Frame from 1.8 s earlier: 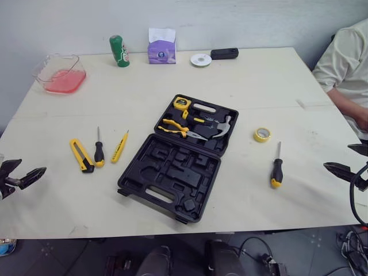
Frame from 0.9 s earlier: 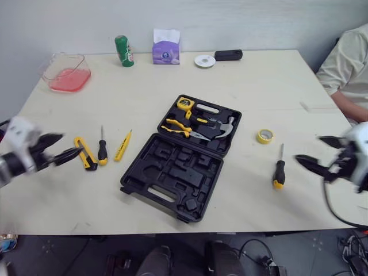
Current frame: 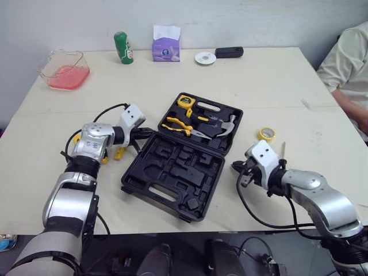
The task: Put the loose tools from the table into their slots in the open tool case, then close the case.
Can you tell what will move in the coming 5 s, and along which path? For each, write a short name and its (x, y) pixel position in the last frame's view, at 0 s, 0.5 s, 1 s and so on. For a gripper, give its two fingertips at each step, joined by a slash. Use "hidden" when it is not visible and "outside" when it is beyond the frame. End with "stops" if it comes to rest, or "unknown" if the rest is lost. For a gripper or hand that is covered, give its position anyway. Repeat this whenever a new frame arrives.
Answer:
black tool case: (183, 156) (186, 160) (190, 164) (194, 167) stops
left gripper: (154, 131)/(155, 133) (157, 135)/(156, 138) (156, 143)/(155, 147) (154, 152)/(154, 156) (71, 170)/(85, 176) (10, 177)/(25, 184) (43, 160)/(60, 165) (88, 143)/(108, 145) (97, 144)/(116, 147) (100, 143)/(116, 149) (97, 145)/(111, 149)
right gripper: (234, 163)/(231, 166) (229, 155)/(228, 159) (231, 153)/(230, 157) (233, 152)/(231, 155) (302, 157)/(289, 168) (350, 161)/(328, 175) (289, 146)/(273, 171) (216, 131)/(208, 167) (195, 134)/(195, 174) (193, 133)/(191, 171) (193, 128)/(192, 166)

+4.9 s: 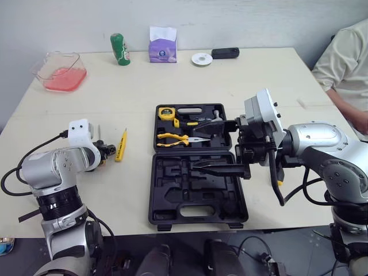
black and yellow screwdriver: (100, 150) (91, 149) (144, 150) (172, 152) (181, 155) (181, 156) (181, 157) (181, 160) stops
left gripper: (100, 144)/(115, 149) (87, 146)/(97, 151) (140, 147)/(145, 156) (170, 149)/(171, 159) (182, 152)/(180, 161) (182, 153)/(180, 162) (181, 154)/(179, 163) (181, 157)/(180, 165) (187, 159)/(187, 163) stops
right gripper: (193, 129)/(191, 167) (194, 123)/(192, 161) (226, 142)/(220, 174) (241, 155)/(232, 184) (244, 162)/(233, 189) (244, 161)/(232, 187) (244, 159)/(232, 184) (243, 157)/(230, 183) (241, 158)/(229, 184) (240, 158)/(227, 184) (238, 158)/(226, 183)

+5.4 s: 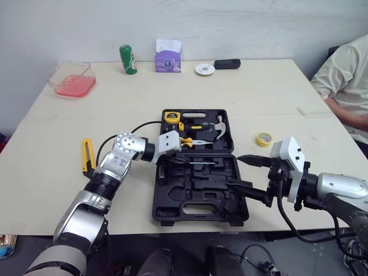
black tool case: (199, 167) (196, 167) (194, 168) (191, 168) (188, 168) (186, 168) (184, 169) (188, 167) stops
black and yellow screwdriver: (182, 162) (179, 163) (177, 163) (174, 164) (170, 164) (169, 164) (166, 164) (170, 163) stops
black and yellow screwdriver: (278, 171) (276, 170) (274, 170) (272, 168) (269, 166) (268, 163) (230, 151) (201, 168) stops
yellow voltage tester pen: (127, 150) (124, 151) (121, 151) (117, 153) (113, 155) (111, 155) (108, 156) (112, 154) stops
yellow utility knife: (89, 158) (84, 159) (81, 160) (77, 162) (72, 165) (69, 165) (65, 167) (69, 163) (68, 164) (69, 163) (72, 163)
left gripper: (190, 160)/(189, 163) (101, 163)/(115, 170) (44, 167)/(65, 169) (104, 156)/(115, 171) (191, 142)/(187, 173) (201, 138)/(196, 172) (167, 148)/(165, 178) (150, 158)/(149, 188) (154, 157)/(154, 186) (163, 156)/(162, 187) (167, 155)/(166, 185)
right gripper: (236, 158)/(225, 183) (328, 175)/(305, 189) (358, 171)/(330, 180) (328, 170)/(302, 176) (288, 171)/(266, 173) (274, 168)/(265, 171) (239, 153)/(231, 162) (208, 164)/(205, 171) (205, 163)/(203, 171) (195, 158)/(194, 167) (195, 162)/(194, 167)

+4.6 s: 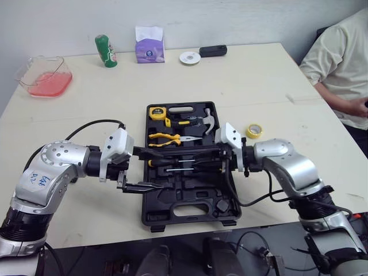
yellow voltage tester pen: (113, 154) (114, 153) (116, 153) (117, 154) (115, 153) (113, 152) (115, 151) (113, 149) (116, 151) (171, 178) (174, 180)
left gripper: (164, 156)/(164, 187) (167, 155)/(167, 185) (91, 178)/(101, 188) (15, 201)/(35, 192) (43, 185)/(65, 178) (97, 158)/(119, 158) (104, 154)/(125, 154) (107, 150)/(126, 150) (112, 151)/(118, 155) (163, 172)/(162, 182) (167, 175)/(167, 185)
right gripper: (193, 156)/(192, 166) (195, 163)/(194, 167) (266, 160)/(254, 166) (336, 156)/(313, 165) (290, 142)/(273, 162) (214, 125)/(208, 158) (200, 127)/(197, 161) (190, 128)/(189, 165) (198, 136)/(195, 171) (214, 156)/(208, 187) (216, 160)/(209, 191)

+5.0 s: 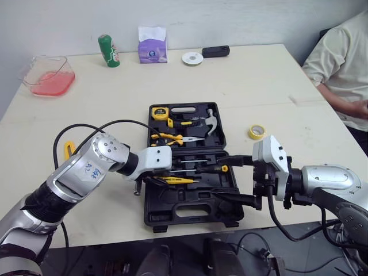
yellow utility knife: (72, 162) (72, 161) (72, 161) (73, 161) (73, 161) (73, 162) (74, 162) (74, 161) (73, 162) (93, 152) (125, 137)
left gripper: (167, 175)/(167, 185) (172, 171)/(172, 188) (175, 173)/(176, 190) (171, 176)/(173, 183) (152, 168)/(161, 178) (133, 161)/(149, 173) (72, 185)/(98, 185) (36, 190)/(66, 181) (57, 168)/(83, 164) (85, 154)/(104, 155) (119, 137)/(129, 146)
right gripper: (216, 160)/(209, 191) (217, 160)/(210, 191) (216, 161)/(209, 192) (218, 158)/(211, 189) (225, 150)/(219, 179) (233, 142)/(226, 170) (235, 131)/(231, 158) (219, 130)/(220, 160) (208, 137)/(208, 169) (214, 144)/(213, 176) (227, 153)/(225, 185)

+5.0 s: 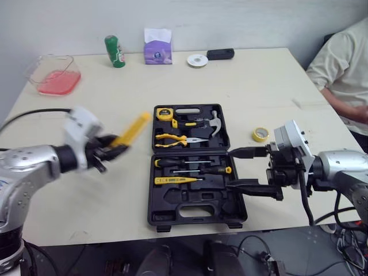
black tool case: (194, 168) (192, 167) (190, 167) (189, 167) (190, 167) (190, 167) (190, 168) (190, 169) (188, 169) (185, 169) (183, 169)
black and yellow screwdriver: (177, 163) (174, 162) (172, 162) (171, 162) (172, 162) (173, 163) (172, 163) (171, 164) (169, 164) (166, 164) (164, 164)
black and yellow screwdriver: (209, 171) (207, 170) (205, 169) (204, 169) (205, 169) (205, 169) (205, 170) (204, 170) (202, 170) (200, 169) (198, 169)
yellow voltage tester pen: (176, 180) (174, 180) (172, 179) (171, 179) (172, 179) (173, 180) (172, 181) (171, 181) (169, 182) (167, 182) (165, 182)
yellow utility knife: (125, 137) (155, 164) (184, 191) (189, 195) (190, 195) (190, 195) (190, 195) (189, 196) (187, 196) (185, 196) (183, 197)
left gripper: (119, 137)/(129, 146) (148, 160)/(153, 172) (176, 182)/(176, 198) (190, 183)/(188, 202) (189, 190)/(189, 198) (154, 188)/(159, 193) (102, 175)/(114, 184) (69, 161)/(85, 175) (112, 144)/(125, 164) (156, 128)/(164, 153) (190, 114)/(195, 145)
right gripper: (227, 153)/(225, 185) (232, 163)/(229, 196) (237, 173)/(232, 207) (235, 174)/(230, 208) (231, 175)/(227, 208) (258, 172)/(250, 201) (307, 167)/(291, 188) (339, 159)/(318, 175) (307, 144)/(292, 163) (274, 128)/(265, 151) (248, 116)/(243, 141)

